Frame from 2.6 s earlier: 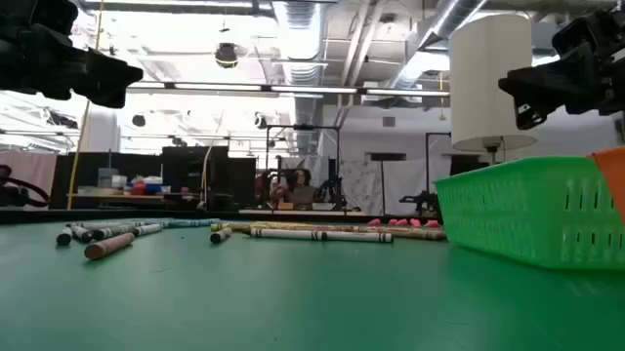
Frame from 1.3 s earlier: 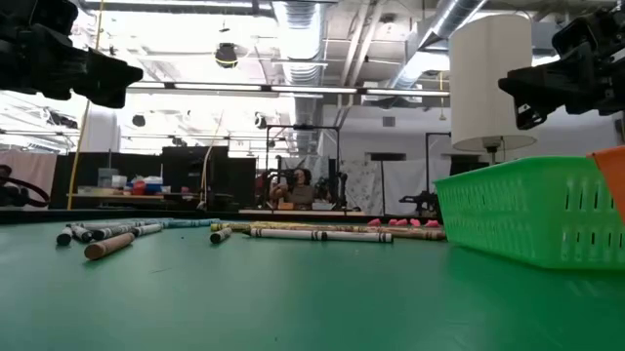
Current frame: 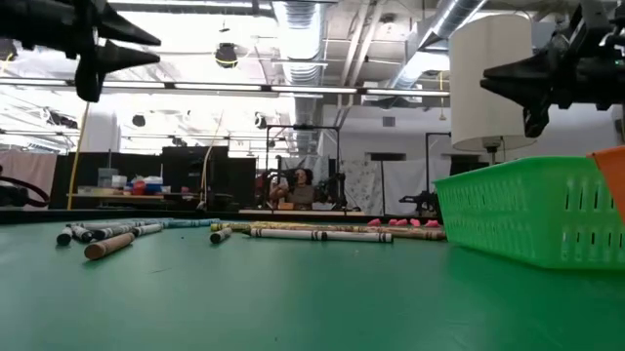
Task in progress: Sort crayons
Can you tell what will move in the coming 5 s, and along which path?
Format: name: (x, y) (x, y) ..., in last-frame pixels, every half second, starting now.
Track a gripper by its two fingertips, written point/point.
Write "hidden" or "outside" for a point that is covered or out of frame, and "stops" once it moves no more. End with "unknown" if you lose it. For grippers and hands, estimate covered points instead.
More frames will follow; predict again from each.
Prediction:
blue crayon: (150, 222) (150, 222) (150, 222) (150, 222) (150, 222) (150, 222) (150, 222) (150, 222) (150, 222) (151, 222) (170, 204)
robot's left gripper: (163, 52)/(164, 40) (157, 129)/(164, 129) (166, 178)/(173, 178) (154, 207)/(161, 208) (158, 204)/(167, 206) (159, 205)/(168, 207) (166, 204)/(179, 204) (162, 197)/(174, 200) (158, 210)/(169, 212) (146, 227)/(154, 228) (171, 208)/(172, 208)
robot's right gripper: (484, 78)/(482, 85) (483, 100)/(482, 106) stops

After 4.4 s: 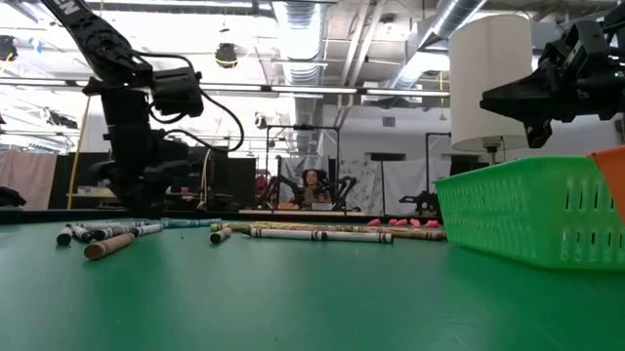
blue crayon: (150, 222) (153, 221) (237, 136) (326, 69) (440, 77) (553, 85) (608, 87) hidden hidden hidden hidden
robot's left gripper: (144, 226)/(155, 228) (156, 221)/(157, 221) (254, 130)/(254, 130) (334, 57)/(334, 57) (462, 47)/(462, 47) (595, 59)/(595, 59) outside outside outside outside outside
robot's right gripper: (484, 104)/(483, 110) (484, 104)/(483, 110) (484, 104)/(483, 110) (481, 115)/(480, 121) (479, 125)/(479, 130) (479, 127)/(478, 133) (479, 130)/(478, 135) stops

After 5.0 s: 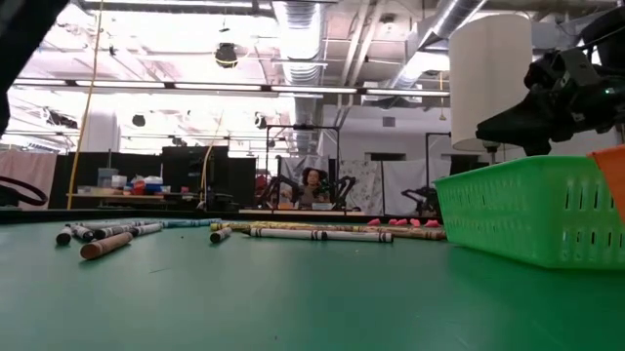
yellow-orange crayon: (355, 229) (355, 229) (355, 229) (355, 229) (355, 229) (355, 229) (355, 229) (355, 229) (361, 218) (369, 204) hidden
robot's left gripper: outside outside (319, 100)/(316, 97) (349, 169)/(345, 172) (353, 195)/(349, 200) (351, 210)/(348, 215) (353, 228)/(349, 234) (345, 235)/(344, 236) (349, 231)/(349, 231) (381, 163)/(381, 163) (455, 43)/(455, 43)

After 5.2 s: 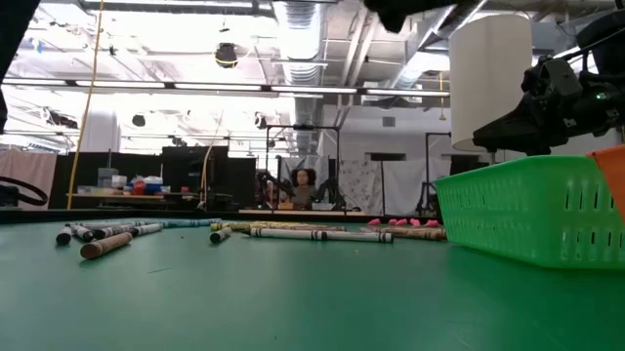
orange plastic basket: (611, 181) (611, 181) (611, 181) (611, 181) (611, 181) (610, 183) (603, 194) (598, 203) stops
robot's right gripper: (476, 140)/(477, 144) (476, 141)/(477, 146) (476, 142)/(477, 147) (476, 142)/(477, 147) (476, 152)/(477, 156) stops

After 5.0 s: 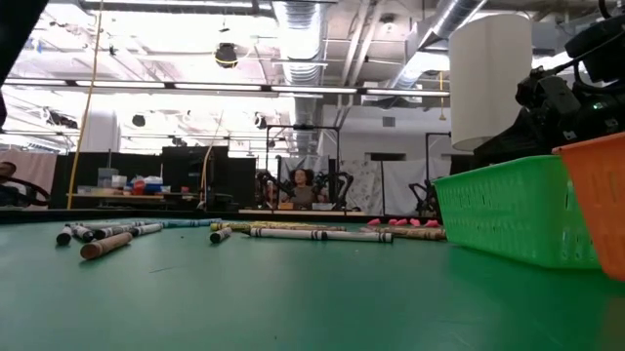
robot's left gripper: outside outside outside (187, 11)/(187, 11) (186, 88)/(186, 88) (154, 138)/(149, 137) (161, 137)/(122, 135) (203, 188)/(163, 193) (152, 186)/(97, 185) (134, 207)/(72, 210) (133, 248)/(80, 253)

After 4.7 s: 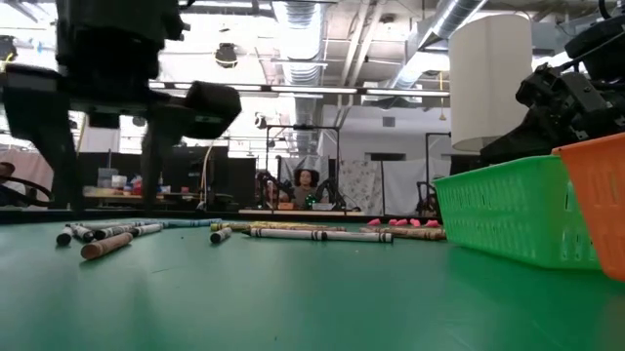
brown crayon: (106, 246) (106, 246) (200, 201) hidden hidden hidden hidden hidden hidden hidden hidden
robot's left gripper: (146, 218)/(86, 223) (119, 249)/(95, 252) (206, 197)/(205, 198) outside outside outside outside outside outside outside outside

